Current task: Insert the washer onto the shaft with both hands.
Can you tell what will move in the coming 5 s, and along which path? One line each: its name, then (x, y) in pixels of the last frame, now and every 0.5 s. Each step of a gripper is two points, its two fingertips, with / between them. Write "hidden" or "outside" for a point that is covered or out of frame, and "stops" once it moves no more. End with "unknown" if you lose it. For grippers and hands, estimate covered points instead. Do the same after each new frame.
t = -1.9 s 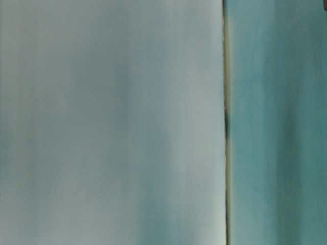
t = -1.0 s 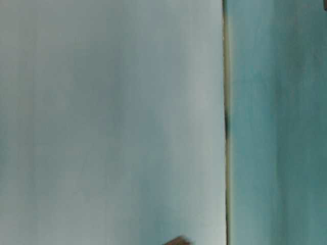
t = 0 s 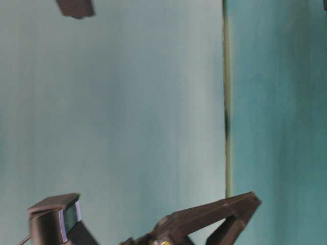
left gripper: (259, 202)/(253, 194) (280, 207)/(275, 200) (301, 212)/(297, 205) (311, 217)/(302, 207) (320, 222)/(307, 210) (326, 225)/(312, 212) (326, 224)/(320, 210) (326, 222)/(326, 208) (326, 221)/(326, 208) stops
right gripper: outside outside (299, 9)/(303, 2) (302, 8)/(309, 1) (304, 6)/(315, 0) (306, 5)/(320, 0) (309, 7)/(324, 0) (313, 9)/(326, 0) (320, 10)/(326, 0) stops

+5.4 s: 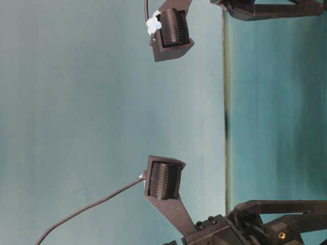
metal washer: hidden hidden hidden hidden hidden (313, 183) (288, 176) (253, 160) (223, 141) (201, 127) (193, 118)
threaded metal shaft: hidden hidden hidden hidden hidden (316, 24) (289, 27) (256, 37) (233, 51) (227, 60) (226, 66)
left gripper: (326, 217)/(326, 205) (326, 217)/(326, 205) (326, 218)/(326, 212) (326, 218)/(326, 213) (326, 217)/(326, 212) (324, 202)/(321, 197) (298, 184)/(292, 180) (263, 167)/(257, 164) (232, 147)/(228, 144) (210, 132)/(206, 130) (202, 122)/(198, 120)
right gripper: (322, 10)/(326, 0) (322, 10)/(326, 0) (326, 7)/(326, 1) (326, 7)/(326, 1) (326, 7)/(326, 1) (322, 9)/(326, 3) (295, 12)/(302, 6) (265, 23)/(273, 18) (242, 40)/(252, 35) (237, 50)/(247, 45) (235, 56)/(246, 52)

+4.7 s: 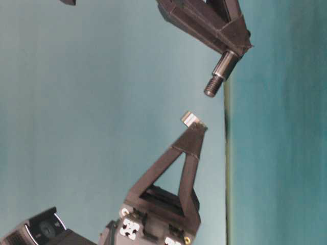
metal washer: (193, 122) (193, 114) (197, 112) (200, 104) (209, 93) (217, 83) (226, 71) (232, 70) (233, 72) (232, 75) (231, 76)
threaded metal shaft: (227, 64) (225, 67) (218, 73) (219, 75) (221, 74) (223, 73) (227, 71) (230, 72) (232, 74) (231, 78) (230, 79)
left gripper: (202, 126)/(198, 125) (202, 119)/(198, 117) (207, 117)/(202, 115) (210, 107)/(206, 106) (219, 96)/(214, 95) (228, 85)/(223, 84) (237, 74)/(232, 73) (243, 72)/(238, 71) (243, 76)/(236, 74) (239, 81)/(229, 80) (233, 118)/(220, 112)
right gripper: (236, 54)/(246, 50) (235, 57)/(245, 53) (229, 64)/(238, 60) (230, 65)/(240, 61) (230, 66)/(240, 60) (231, 66)/(241, 60) (236, 65)/(246, 60) (239, 65)/(249, 60) (238, 65)/(249, 61) (236, 66)/(247, 62) (236, 67)/(246, 63)

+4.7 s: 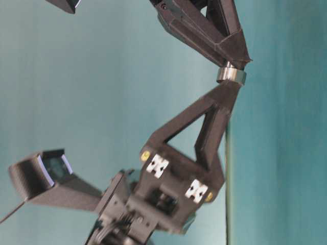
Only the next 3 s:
left gripper: (238, 83)/(226, 82) (229, 143)/(216, 135) (222, 191)/(208, 177) (223, 192)/(208, 178) stops

